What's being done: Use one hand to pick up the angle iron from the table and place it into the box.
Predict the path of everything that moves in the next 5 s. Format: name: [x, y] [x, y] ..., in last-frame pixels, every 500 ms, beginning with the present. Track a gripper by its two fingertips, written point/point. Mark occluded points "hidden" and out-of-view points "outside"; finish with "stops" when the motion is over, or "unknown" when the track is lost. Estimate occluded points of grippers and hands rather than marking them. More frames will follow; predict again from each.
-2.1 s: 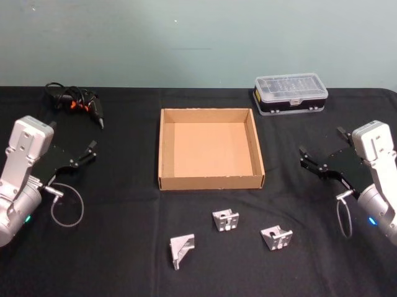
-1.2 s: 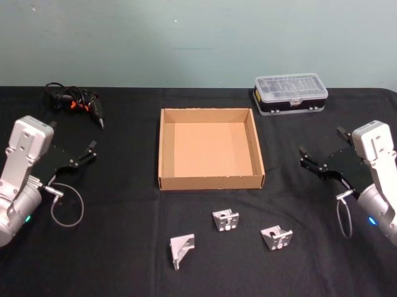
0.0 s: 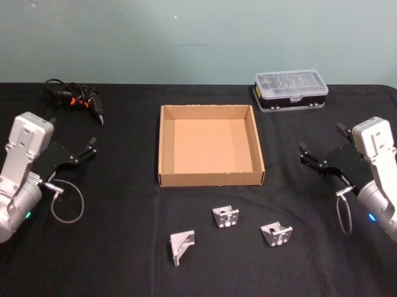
robot's right gripper: [303, 147]/[339, 129] [306, 145]/[342, 125] [311, 141]/[345, 115] [309, 182]/[327, 143] [307, 237]/[308, 192] [301, 264]/[294, 219] [292, 259]/[285, 216] [286, 261]/[279, 219] [286, 260]/[279, 219] [284, 250]/[280, 221] [284, 238]/[284, 229]

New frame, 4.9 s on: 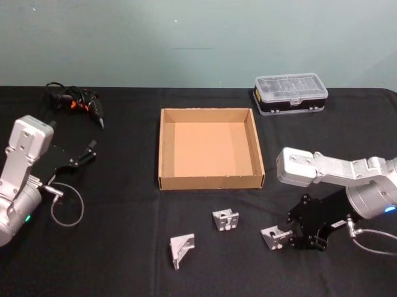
silver angle bracket: [277, 236] [271, 216] [263, 185] [247, 124] [235, 128] [230, 139] [223, 152] stops
robot's right gripper: [284, 241]/[283, 227] [285, 234]/[285, 231] [267, 183]/[267, 179] [251, 125]/[253, 123] [236, 133]/[238, 130] [230, 144]/[232, 142] [227, 149]/[235, 142] [223, 145]/[243, 128] [230, 158]/[251, 128] [248, 204]/[254, 164] [249, 224]/[251, 183]

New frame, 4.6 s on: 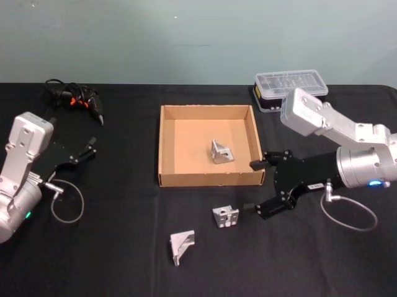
silver angle bracket: [226, 218] [226, 218] [226, 218] [226, 218] [226, 218] [226, 215] [227, 210] [222, 182] [207, 133] [193, 138] [186, 153]
robot's right gripper: [249, 209]/[254, 168] [249, 228]/[249, 187] [233, 235]/[233, 194] [227, 235]/[227, 197] [226, 236]/[227, 201] [227, 226]/[228, 209] [230, 218]/[230, 215] [224, 183]/[225, 179] [206, 132]/[208, 129] [192, 137]/[194, 135] [186, 152]/[188, 150]

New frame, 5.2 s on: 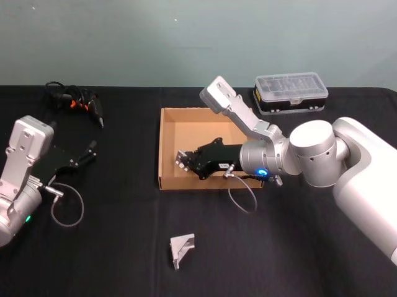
robot's right gripper: [185, 158]/[187, 156] [182, 157]/[191, 145] [184, 156]/[204, 130] [200, 159]/[219, 127] [212, 209]/[221, 169] [210, 242]/[214, 201] [200, 255]/[203, 215] [193, 265]/[194, 224] [191, 264]/[192, 223] [188, 261]/[189, 221] [188, 252]/[189, 229]

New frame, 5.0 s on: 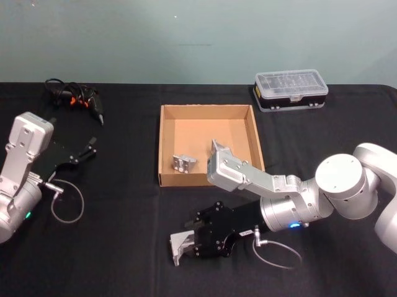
silver angle bracket: [181, 247] [181, 246] [180, 236] [201, 167] [216, 129] [224, 120] [230, 122] [230, 133] stops
robot's right gripper: [188, 252]/[189, 229] [189, 244]/[190, 239] [189, 235]/[189, 231] [207, 158]/[209, 155] [229, 125]/[231, 123] [234, 121]/[236, 119] [240, 125]/[242, 123] [238, 128]/[243, 124] [233, 131]/[249, 117] [233, 123]/[261, 102] [258, 108]/[292, 88]

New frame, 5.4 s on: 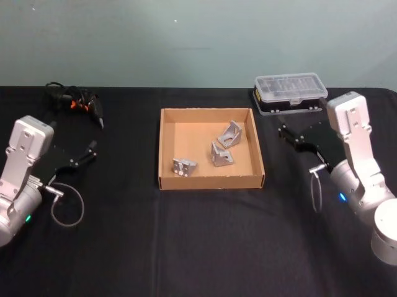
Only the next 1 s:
robot's right gripper: [282, 118]/[320, 100] [287, 126]/[325, 109] [286, 125]/[324, 108]

